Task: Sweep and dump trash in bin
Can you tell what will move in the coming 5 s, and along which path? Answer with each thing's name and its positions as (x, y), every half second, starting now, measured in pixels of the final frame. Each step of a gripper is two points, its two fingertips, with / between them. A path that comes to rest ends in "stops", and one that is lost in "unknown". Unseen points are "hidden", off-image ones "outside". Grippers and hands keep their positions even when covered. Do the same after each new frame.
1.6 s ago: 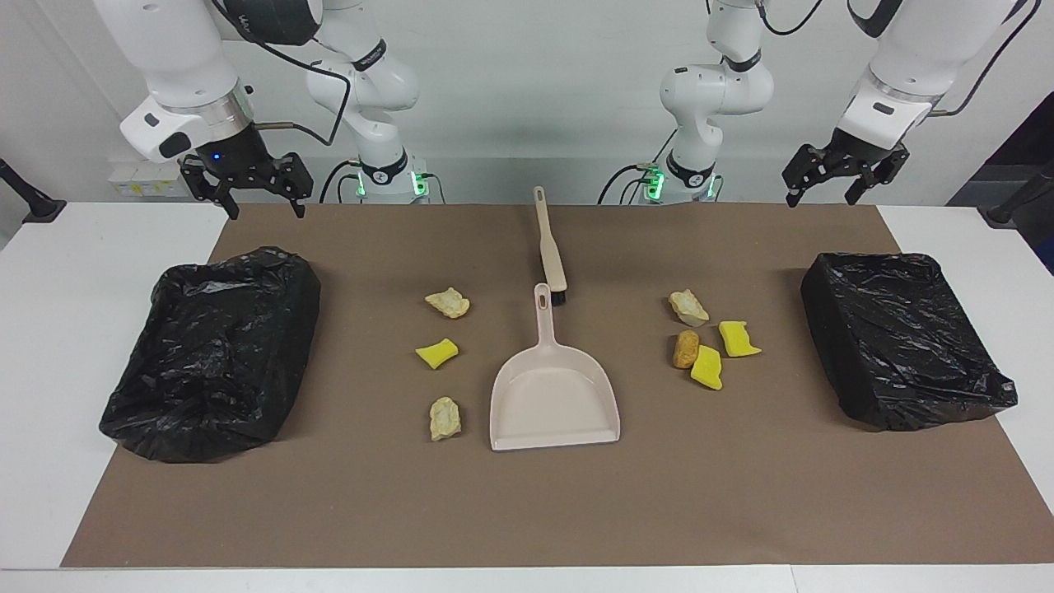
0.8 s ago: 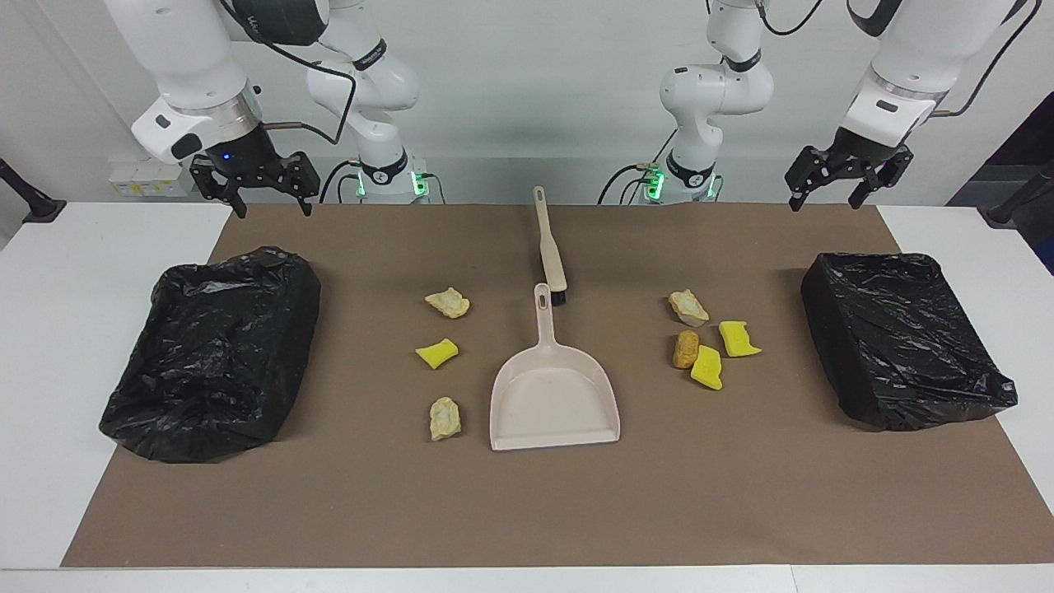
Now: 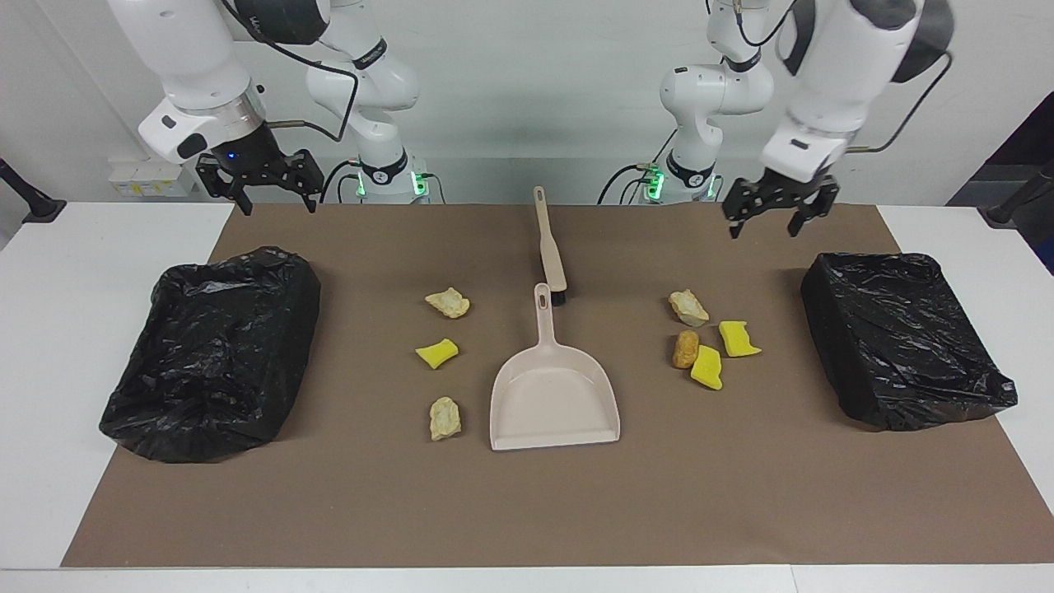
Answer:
pink dustpan: (553, 389) (553, 389) (553, 389) (553, 389) (553, 389) (553, 389) (553, 389) (556, 387) (559, 378) (543, 365) (543, 342)
beige hand brush: (550, 249) (550, 249) (550, 249) (550, 249) (550, 249) hidden hidden hidden (602, 260) (652, 268) (697, 288)
robot's left gripper: (735, 236)/(789, 233) (635, 255)/(683, 251) (561, 229)/(603, 225) (537, 225)/(577, 221) (526, 221)/(564, 219) (520, 224)/(558, 222) (534, 230)/(552, 230) (549, 235)/(560, 234) (592, 235)/(602, 234) (635, 237)/(647, 236) (676, 258)/(688, 256)
robot's right gripper: (251, 212)/(311, 209) (275, 226)/(333, 222) (358, 275)/(412, 267) (428, 303)/(479, 293) (487, 321)/(534, 311) (525, 330)/(569, 322) (525, 331)/(559, 325) (540, 323)/(554, 320) (527, 311)/(543, 307) (481, 315)/(493, 305) (474, 320)/(480, 307)

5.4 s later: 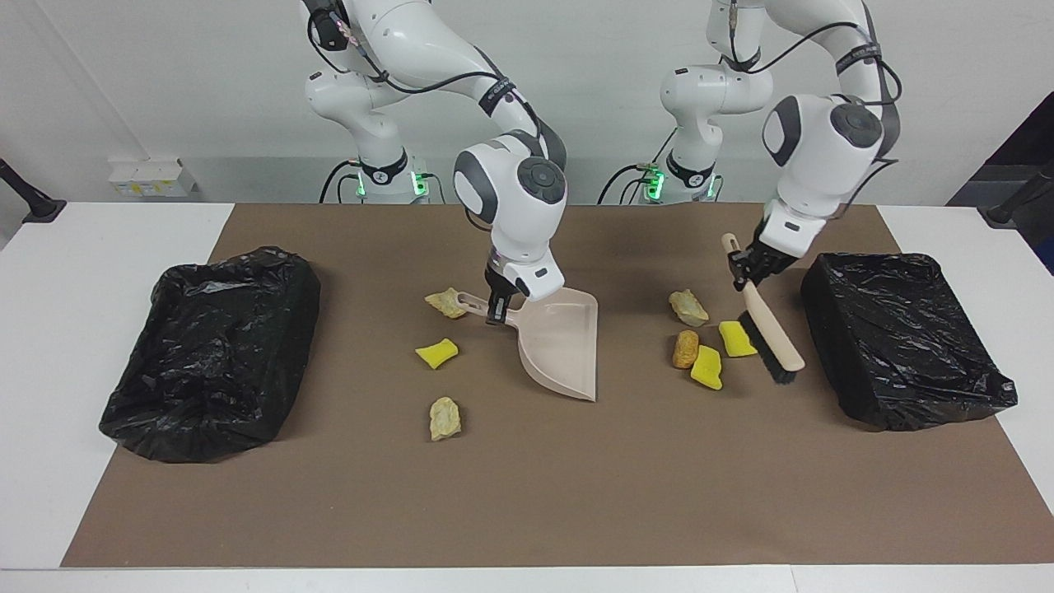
pink dustpan: (552, 338) (560, 331) (565, 329) (570, 328) (570, 328) (573, 329) (573, 329) (573, 329) (573, 329) (563, 333) (533, 329)
beige hand brush: (764, 316) (759, 331) (722, 331) (649, 319) (635, 305) (691, 280) (691, 276) (646, 291) (616, 303) (633, 305) (644, 281)
pale bread piece: (688, 306) (688, 306) (686, 306) (672, 300) (672, 298) (672, 298) (663, 299) (620, 306) (592, 312) (582, 313) (558, 306)
brown nugget: (685, 348) (685, 348) (684, 347) (603, 331) (561, 312) (571, 315) (571, 314) (571, 313) (561, 317) (547, 319) (517, 314)
yellow sponge piece: (738, 339) (734, 339) (705, 336) (630, 322) (605, 315) (627, 323) (623, 323) (603, 327) (581, 331) (567, 335) (540, 330)
yellow sponge piece: (706, 367) (706, 367) (703, 367) (629, 356) (598, 352) (599, 354) (599, 354) (596, 354) (587, 355) (575, 360) (548, 358)
robot's left gripper: (739, 289)/(750, 287) (738, 308)/(749, 306) (697, 308)/(708, 306) (623, 291)/(633, 291) (619, 280)/(630, 281) (674, 255)/(684, 252) (674, 258)/(682, 254) (623, 273)/(632, 271) (594, 280)/(605, 280) (606, 280)/(617, 279) (625, 250)/(636, 248)
robot's right gripper: (491, 323)/(493, 310) (500, 328)/(500, 315) (503, 328)/(503, 315) (508, 328)/(507, 315) (508, 328)/(507, 315) (510, 330)/(509, 317) (509, 330)/(509, 317) (510, 329)/(509, 317) (510, 330)/(510, 317) (500, 334)/(500, 321) (461, 332)/(461, 318)

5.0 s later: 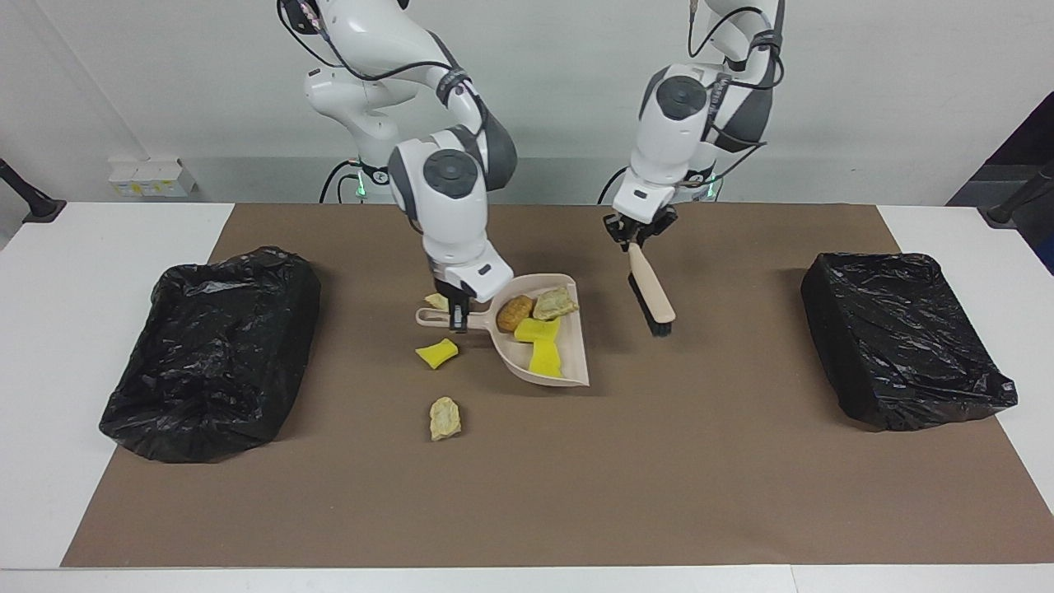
pink dustpan: (530, 328) (445, 320) (343, 324) (243, 312) (163, 302) (117, 291) (105, 270) (142, 272) (245, 290) (333, 308) (405, 349)
beige hand brush: (644, 278) (578, 259) (576, 267) stops
pale bread piece: (555, 305) (475, 293) (379, 296) (283, 286) (216, 281) (202, 288) (252, 306) (252, 306) hidden (250, 306) (250, 306)
brown nugget: (514, 313) (432, 305) (335, 306) (235, 293) (165, 281) (148, 277) (191, 295) hidden (189, 296) stops
yellow sponge piece: (537, 329) (456, 322) (354, 326) (255, 314) (182, 305) (156, 306) (185, 328) stops
yellow sponge piece: (545, 357) (460, 353) (353, 361) (249, 349) (170, 339) (138, 330) (160, 316) (163, 360) (181, 389) (181, 399) (181, 400)
robot's left gripper: (620, 248)/(631, 246) (559, 235)/(570, 234) (558, 247)/(569, 245) (559, 248)/(569, 247) (549, 251)/(580, 248) (594, 279)/(634, 273) (665, 271)/(708, 266) (736, 250)/(783, 247) (781, 205)/(833, 204) (793, 198)/(847, 196) (791, 199)/(846, 196)
robot's right gripper: (456, 331)/(456, 317) (366, 327)/(367, 311) (263, 328)/(268, 312) (155, 310)/(162, 295) (42, 279)/(51, 264) (20, 261)/(31, 244) outside/(9, 206) (45, 229)/(55, 213) (155, 258)/(165, 244) (264, 262)/(278, 251) (357, 290)/(372, 283)

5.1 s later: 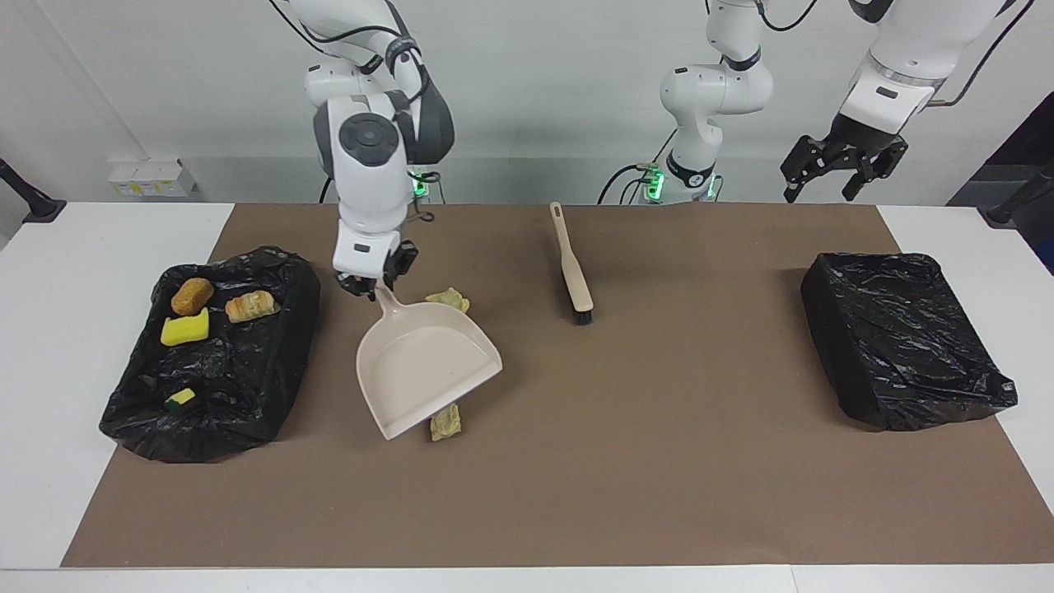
pink dustpan: (422, 359) (478, 377) (533, 394) (550, 400) stops
beige hand brush: (571, 267) (571, 267) (571, 267) (571, 267) (571, 267) (571, 267) (571, 267) (571, 267) (570, 266) (540, 254) (473, 255)
robot's right gripper: (373, 298)/(389, 291) (449, 304)/(465, 300) (522, 325)/(538, 324) (527, 341)/(559, 339) (523, 323)/(570, 318) (529, 263)/(573, 256) (539, 241)/(576, 236) (547, 234)/(572, 230) (555, 234)/(565, 232) (527, 216)/(538, 216) (474, 207)/(486, 208)

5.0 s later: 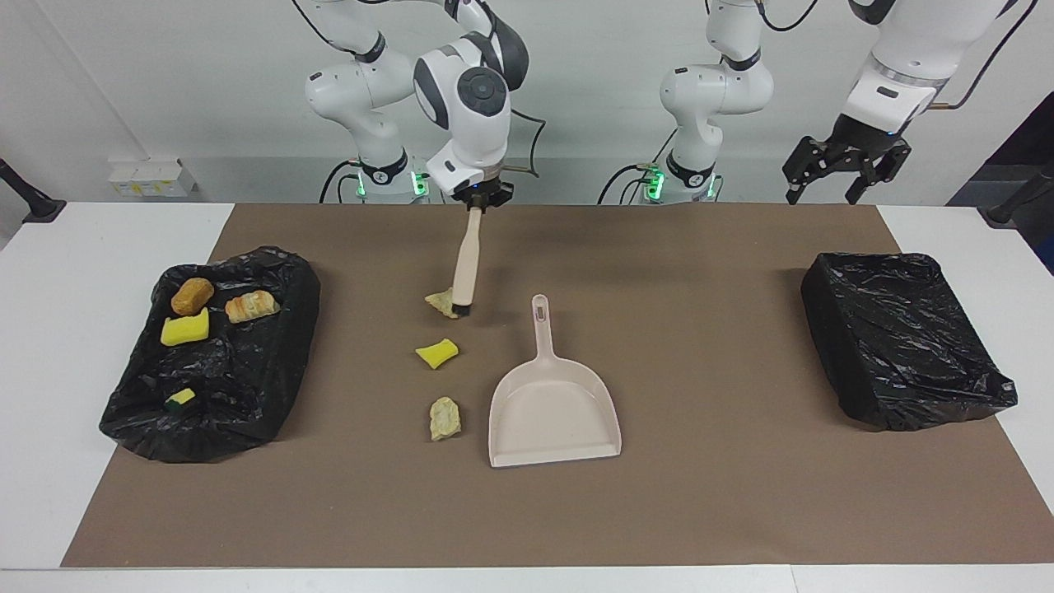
pink dustpan: (553, 404) (553, 404) (553, 404) (553, 404) (553, 404) (556, 412) (571, 376) (576, 342) (571, 331) stops
beige hand brush: (468, 255) (408, 297) (377, 348) (380, 388) (386, 403) (399, 403) (449, 383) (486, 352) (447, 338) (400, 326) (402, 297)
pale bread piece: (445, 418) (445, 418) (445, 418) (445, 418) (445, 418) (445, 418) (480, 394) (514, 361) (520, 351) stops
robot's left gripper: (793, 201)/(849, 200) (654, 257)/(705, 255) (540, 304)/(585, 302) (522, 327)/(568, 327) (523, 338)/(565, 338) (551, 345)/(566, 346) (617, 324)/(630, 332) (628, 298)/(635, 310) (623, 303)/(629, 315) stops
robot's right gripper: (471, 209)/(482, 211) (420, 249)/(432, 252) (381, 298)/(393, 299) (374, 337)/(387, 337) (371, 352)/(385, 350) (377, 353)/(389, 351) (399, 348)/(411, 342) (450, 322)/(458, 314) (400, 308)/(411, 301) (362, 286)/(374, 282) (398, 245)/(409, 245)

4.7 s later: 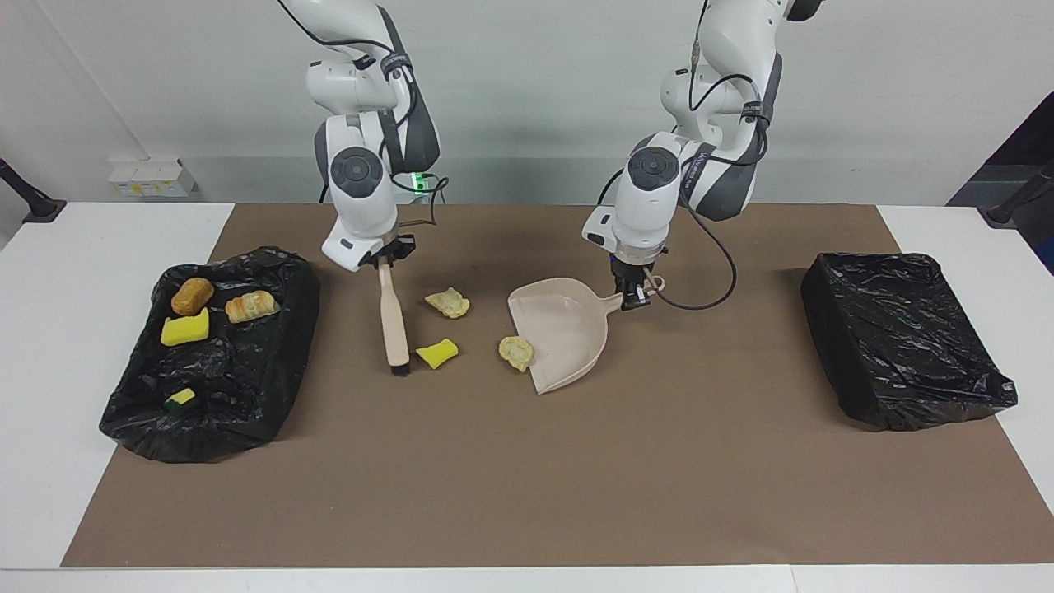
pink dustpan: (567, 326) (567, 326) (567, 326) (567, 326) (568, 328) (571, 335) (571, 336) (570, 328) (571, 327) (586, 336) (651, 355)
beige hand brush: (392, 313) (410, 282) (442, 298) (497, 312) (524, 311) (475, 324) (472, 332) (535, 312) (504, 308) (473, 315) (490, 323)
pale bread piece: (448, 303) (448, 303) (469, 306) (507, 307) (521, 307) (503, 323) (499, 328) (537, 299) (539, 299) (552, 310) (603, 337)
yellow sponge piece: (436, 352) (436, 352) (451, 360) (503, 377) (556, 374) (567, 385) (571, 389) (570, 373) (553, 376) (571, 389) (659, 416)
pale bread piece: (517, 352) (517, 352) (517, 352) (530, 351) (567, 350) (572, 356) (573, 357) (573, 348) (558, 348) (578, 357) (654, 380)
robot's left gripper: (620, 298)/(626, 309) (620, 298)/(626, 309) (620, 297)/(626, 309) (620, 298)/(626, 309) (620, 297)/(626, 309) (615, 296)/(624, 307) (615, 296)/(624, 307) (620, 294)/(627, 306) (621, 293)/(628, 305) (633, 297)/(642, 308) (676, 303)/(690, 311)
robot's right gripper: (378, 267)/(389, 265) (416, 235)/(427, 236) (446, 251)/(456, 253) (499, 272)/(510, 272) (516, 256)/(527, 254) (453, 274)/(465, 271) (448, 292)/(460, 289) (510, 271)/(521, 268) (483, 264)/(495, 261) (454, 268)/(466, 266) (469, 286)/(480, 283)

